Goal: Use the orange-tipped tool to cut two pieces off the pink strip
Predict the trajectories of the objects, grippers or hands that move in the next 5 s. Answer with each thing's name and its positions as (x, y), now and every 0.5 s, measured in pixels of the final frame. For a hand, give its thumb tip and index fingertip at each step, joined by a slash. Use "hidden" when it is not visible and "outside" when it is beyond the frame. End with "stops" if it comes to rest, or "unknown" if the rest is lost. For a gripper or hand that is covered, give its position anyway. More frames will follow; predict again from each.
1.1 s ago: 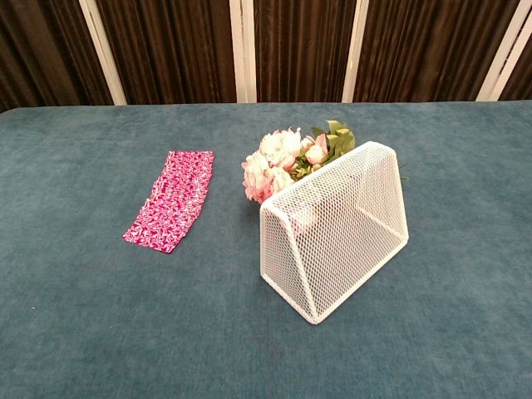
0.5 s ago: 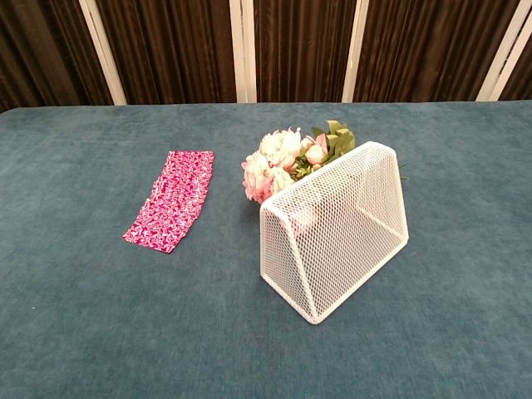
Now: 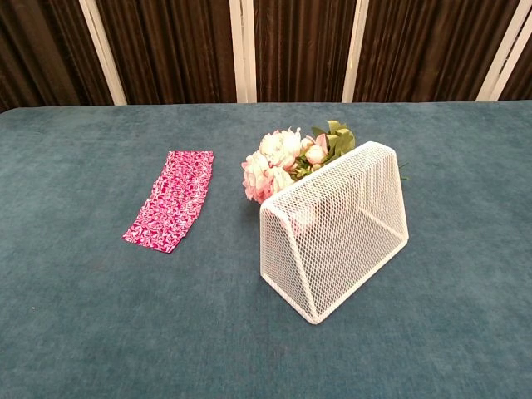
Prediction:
pink patterned card: (155, 232) (155, 232) (155, 232) (155, 232) (155, 232) (155, 232) (152, 233) (134, 242) (109, 262) (88, 276) (85, 278)
robot hand with orange fingertip: outside outside (4, 184)/(21, 146) (33, 211)/(90, 181) (91, 235)/(139, 209) (114, 246)/(156, 223) (115, 253)/(157, 227) (93, 264)/(138, 237) (60, 284)/(113, 255) (33, 282)/(93, 253) (58, 247)/(114, 220)

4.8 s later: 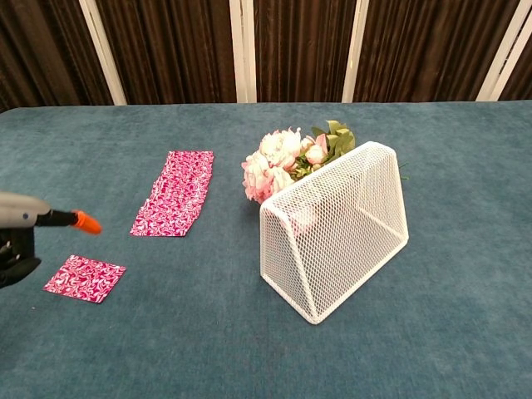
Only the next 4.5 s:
narrow pink patterned card: (162, 224) (162, 224) (162, 224) (162, 224) (160, 223) (133, 221) (95, 226) (85, 228) stops
robot hand with orange fingertip: (40, 260)/(101, 231) (80, 232)/(128, 207) (102, 232)/(145, 210) (119, 236)/(157, 218) (121, 241)/(160, 222) (91, 245)/(131, 222) (24, 248)/(70, 228) (1, 234)/(39, 208) outside outside

